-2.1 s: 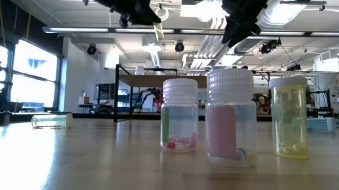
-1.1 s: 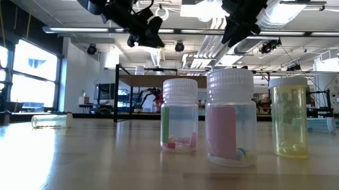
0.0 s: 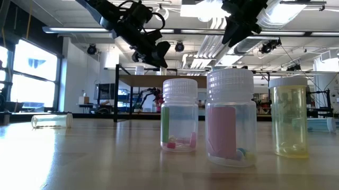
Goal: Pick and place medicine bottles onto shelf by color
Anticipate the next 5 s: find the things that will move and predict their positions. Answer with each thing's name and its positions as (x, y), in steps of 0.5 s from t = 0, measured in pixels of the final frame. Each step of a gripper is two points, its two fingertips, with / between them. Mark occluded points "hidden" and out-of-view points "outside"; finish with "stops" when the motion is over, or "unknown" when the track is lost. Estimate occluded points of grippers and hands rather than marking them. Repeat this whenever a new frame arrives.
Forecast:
robot's left gripper: (162, 67)/(165, 67) (161, 67)/(165, 67) (160, 65)/(167, 65) (158, 47)/(165, 46) (154, 36)/(158, 32) (158, 43)/(161, 38) (158, 49)/(159, 43) (160, 36)/(158, 26) (158, 25)/(152, 12) stops
robot's right gripper: (223, 44)/(229, 47) (223, 44)/(229, 47) (223, 44)/(229, 47) (223, 45)/(229, 47) (230, 39)/(236, 42) (257, 37)/(263, 39) (276, 57)/(283, 57) (286, 75)/(296, 75) (271, 84)/(282, 86) (271, 95)/(283, 97) (268, 96)/(280, 99)

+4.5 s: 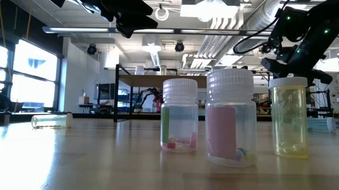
blue pill bottle: hidden hidden hidden hidden (272, 99) (261, 69) (240, 48) (219, 46) (201, 47) (194, 59) (189, 69)
robot's left gripper: (157, 26)/(153, 14) (157, 26)/(153, 14) (157, 26)/(153, 14) (157, 26)/(153, 14) (156, 28)/(152, 17) (154, 33)/(151, 23) (154, 33)/(151, 23) (152, 36)/(148, 27) (151, 38)/(147, 28) stops
robot's right gripper: (271, 95)/(283, 97) (268, 96)/(280, 99) (268, 105)/(279, 106) (271, 108)/(278, 108) (269, 101)/(275, 101) (258, 63)/(264, 63) (233, 26)/(238, 28) (211, 30)/(216, 32) (200, 35)/(204, 37) (191, 56)/(195, 57) (186, 64)/(190, 65)

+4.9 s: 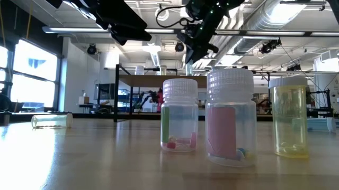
robot's left gripper: (151, 39)/(147, 29) (151, 39)/(147, 29) (151, 39)/(147, 29) (151, 39)/(147, 29) (151, 39)/(147, 29) (149, 42)/(145, 32) (142, 51)/(137, 43) (141, 54)/(137, 46) stops
robot's right gripper: (186, 63)/(190, 64) (186, 65)/(189, 66) (188, 67)/(192, 68) (187, 67)/(192, 68) (187, 67)/(193, 68) (185, 64)/(192, 66) (186, 51)/(192, 54) (186, 63)/(191, 67) (183, 68)/(189, 71) stops

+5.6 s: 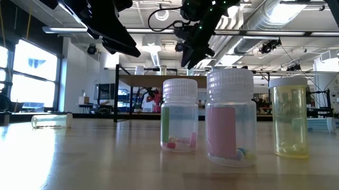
robot's left gripper: (139, 55)/(135, 48) (128, 50)/(123, 40) (103, 52)/(96, 43) (76, 62)/(67, 53) (38, 61)/(22, 48) (20, 52)/outside (55, 29)/(36, 13) (82, 0)/outside outside (159, 21)/outside (159, 28)/(135, 2)
robot's right gripper: (183, 66)/(188, 68) (193, 44)/(197, 48) (206, 31)/(208, 35) (220, 30)/(221, 34) (232, 31)/(232, 33) (240, 26)/(240, 27) (247, 15)/(248, 15) (260, 43)/(261, 41) (257, 45)/(258, 47) (237, 13)/(238, 17) (237, 13)/(238, 17)

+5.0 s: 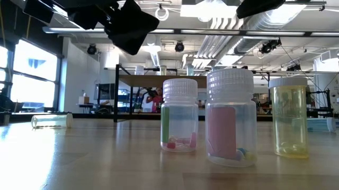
clear bottle with green label: (180, 116) (180, 116) (180, 116) (180, 116) (180, 115) (179, 102) (177, 86) (171, 58) (158, 35) (147, 48) (140, 65)
robot's left gripper: (159, 28)/(135, 2) (170, 50)/(157, 33) (179, 69)/(167, 56) (195, 89)/(184, 81) (195, 98)/(186, 93) (194, 102)/(187, 100) (193, 95)/(187, 93) (176, 42)/(174, 39) (158, 24)/(160, 21) (143, 47)/(147, 46) (138, 64)/(143, 63)
robot's right gripper: (237, 13)/(238, 17) (237, 14)/(238, 18) (238, 23)/(239, 26) stops

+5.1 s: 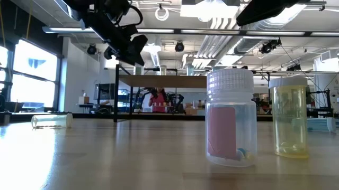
robot's left gripper: (138, 65)/(142, 65) (135, 67)/(140, 67) (135, 66)/(142, 66) (136, 59)/(144, 58) (134, 42)/(140, 37) (133, 32)/(136, 24) (133, 42)/(134, 33) (131, 26)/(129, 14) stops
robot's right gripper: (237, 21)/(238, 25) (237, 21)/(238, 25) (237, 21)/(238, 25) (237, 21)/(238, 25) (242, 23)/(242, 30) (275, 40)/(274, 49) (314, 51)/(314, 59) (332, 70)/(336, 75) outside outside outside

